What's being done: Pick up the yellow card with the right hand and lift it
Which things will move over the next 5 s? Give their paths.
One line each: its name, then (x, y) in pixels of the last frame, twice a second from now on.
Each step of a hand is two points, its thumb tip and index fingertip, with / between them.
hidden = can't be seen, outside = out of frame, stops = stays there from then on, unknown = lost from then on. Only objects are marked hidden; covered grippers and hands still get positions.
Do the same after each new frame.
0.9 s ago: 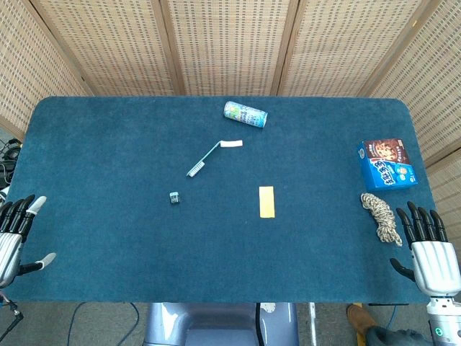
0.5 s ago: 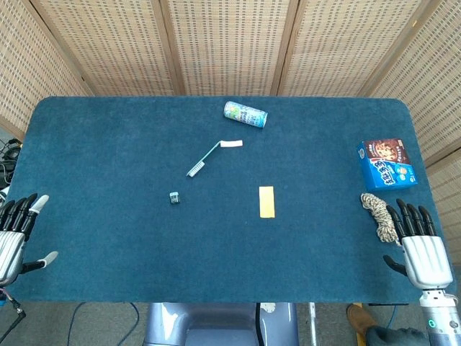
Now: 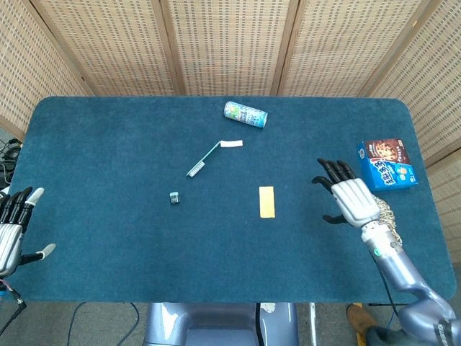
yellow card: (267, 202) (267, 202) (267, 202) (267, 202) (267, 202) (267, 202) (267, 202) (267, 202) (267, 202) (267, 200) (270, 187)
right robot hand: (324, 217)/(313, 182) (281, 213)/(270, 189) (272, 218)/(261, 197) (268, 220)/(259, 198) (267, 219)/(258, 198) (265, 216)/(256, 197) (264, 218)/(255, 200) (264, 220)/(254, 203) (262, 213)/(256, 200) (264, 211)/(261, 208) (273, 190)/(270, 185)

